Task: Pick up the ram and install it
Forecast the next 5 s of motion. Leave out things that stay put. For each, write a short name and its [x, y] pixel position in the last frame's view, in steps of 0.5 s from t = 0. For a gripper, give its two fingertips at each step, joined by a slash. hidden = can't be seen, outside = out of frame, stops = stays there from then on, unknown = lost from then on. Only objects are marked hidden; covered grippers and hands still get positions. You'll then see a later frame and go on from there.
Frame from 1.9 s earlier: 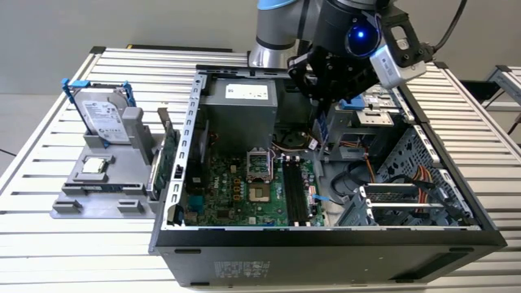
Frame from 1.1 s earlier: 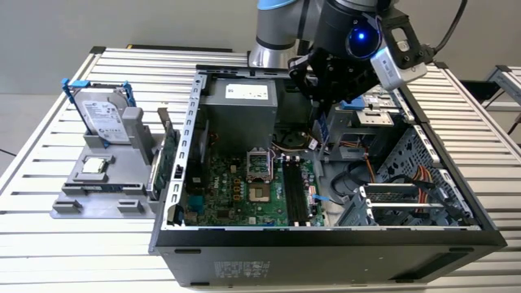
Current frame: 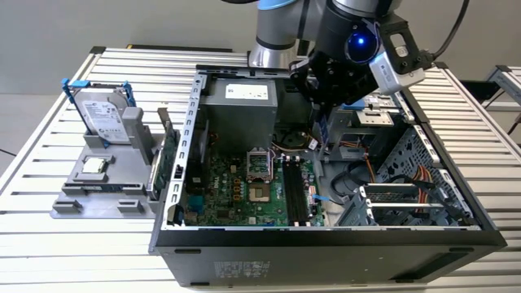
RAM stick: [324, 129] [325, 132] [326, 134] [327, 137] [328, 139] [329, 141] [329, 143] [329, 144] stops
gripper: [321, 119]/[321, 119] [322, 121]/[322, 121] [323, 123]/[323, 123] [324, 125]/[324, 125] [325, 126]/[325, 126] [325, 127]/[325, 127] [326, 130]/[326, 130] [326, 132]/[326, 132] stops

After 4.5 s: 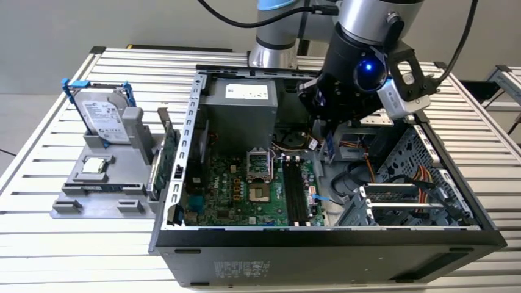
RAM stick: [330, 146] [330, 148] [330, 149] [330, 151] [330, 152] [330, 154] [329, 155] stops

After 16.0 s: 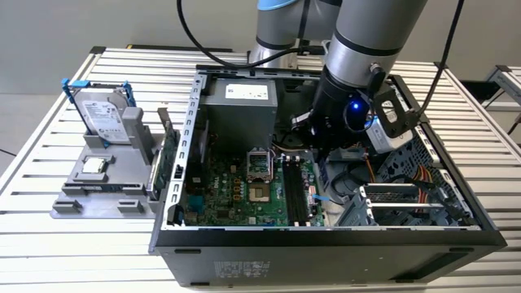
RAM stick: [322, 173] [321, 175] [320, 177] [318, 179] [317, 181] [316, 182] [315, 184] [314, 184] [314, 186] [312, 188] [311, 190]
gripper: [319, 159]/[319, 159] [318, 161]/[318, 161] [317, 162]/[317, 162] [315, 164]/[315, 164] [314, 166]/[314, 166] [313, 168]/[313, 168] [312, 170]/[312, 170] [312, 170]/[312, 170] [312, 171]/[312, 171] stops

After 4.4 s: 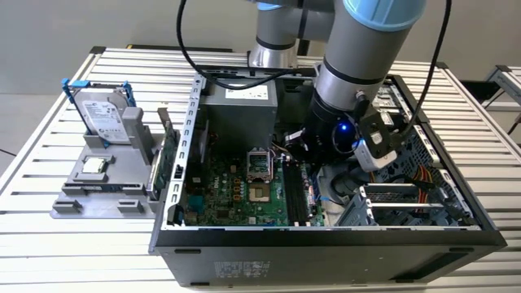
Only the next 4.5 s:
RAM stick: [313, 187] [312, 189] [311, 191] [310, 192] [310, 194] [309, 195] [309, 196] stops
gripper: [312, 173]/[312, 173] [311, 174]/[311, 174] [310, 176]/[310, 176] [310, 177]/[310, 177] [310, 178]/[310, 178] [309, 179]/[309, 179] [309, 180]/[309, 180] stops

